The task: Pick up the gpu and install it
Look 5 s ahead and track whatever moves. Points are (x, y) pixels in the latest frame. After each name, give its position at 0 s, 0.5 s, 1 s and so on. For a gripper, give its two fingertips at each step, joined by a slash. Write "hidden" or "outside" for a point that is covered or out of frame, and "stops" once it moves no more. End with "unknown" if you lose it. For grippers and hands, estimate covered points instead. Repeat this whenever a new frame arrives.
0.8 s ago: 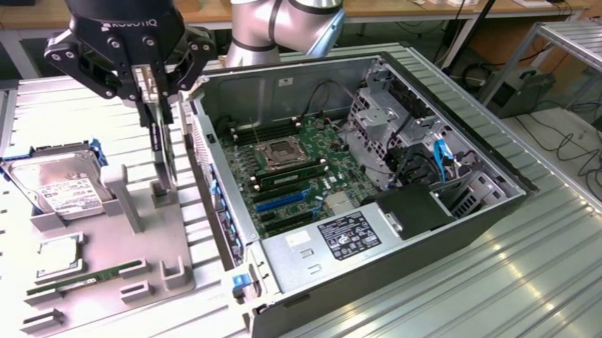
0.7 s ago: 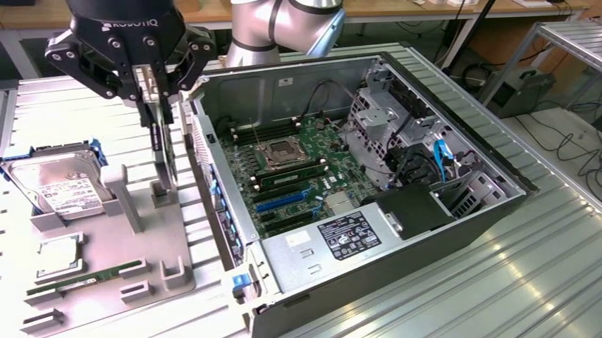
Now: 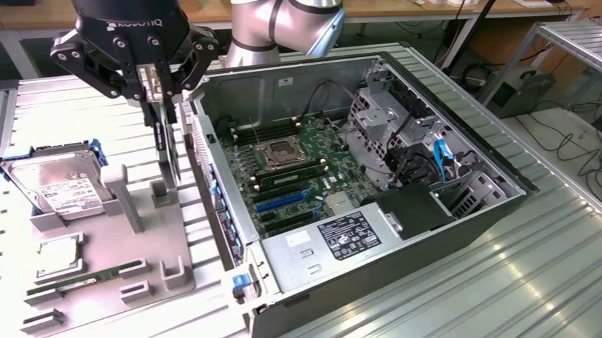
graphics card: (163, 131) (165, 131) (168, 130) (171, 130) (174, 130) (177, 129) (182, 128) (187, 128) (192, 127) (197, 126) (202, 126)
gripper: (237, 105)/(223, 106) (239, 105)/(225, 106) (240, 105)/(227, 106) (243, 105)/(230, 105) (246, 105)/(232, 105) (248, 104)/(235, 105) (252, 104)/(238, 105) (255, 104)/(242, 105) (259, 104)/(246, 104) (264, 104)/(251, 104) (268, 103)/(255, 104)

